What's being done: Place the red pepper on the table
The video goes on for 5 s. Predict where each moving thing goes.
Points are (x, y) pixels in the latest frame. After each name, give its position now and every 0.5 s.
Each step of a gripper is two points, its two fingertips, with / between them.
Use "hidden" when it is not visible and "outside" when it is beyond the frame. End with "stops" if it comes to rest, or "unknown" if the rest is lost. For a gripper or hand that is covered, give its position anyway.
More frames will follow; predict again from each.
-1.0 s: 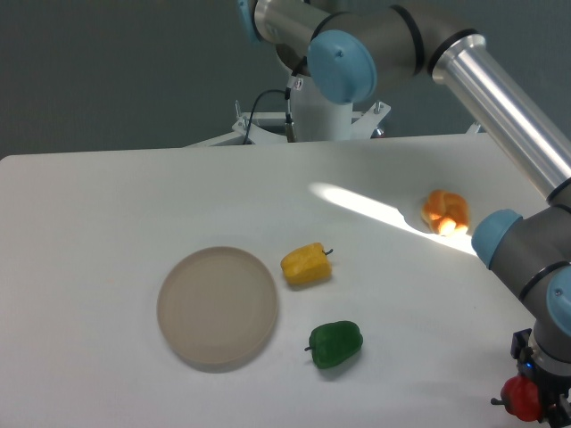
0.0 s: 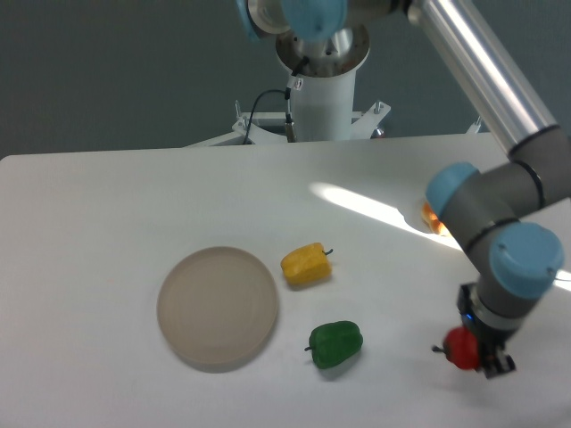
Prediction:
red pepper: (464, 348) (418, 294) (371, 240) (350, 220) (343, 220) (344, 224) (345, 228) (346, 231) stops
gripper: (481, 366)/(467, 332) (433, 300)/(422, 269) (383, 258)/(376, 230) (360, 237)/(355, 210) (351, 236)/(347, 210) (352, 242)/(347, 215) (352, 245)/(348, 219) (354, 247)/(349, 219) (367, 255)/(359, 215) (387, 282)/(377, 238) (376, 310)/(362, 265)

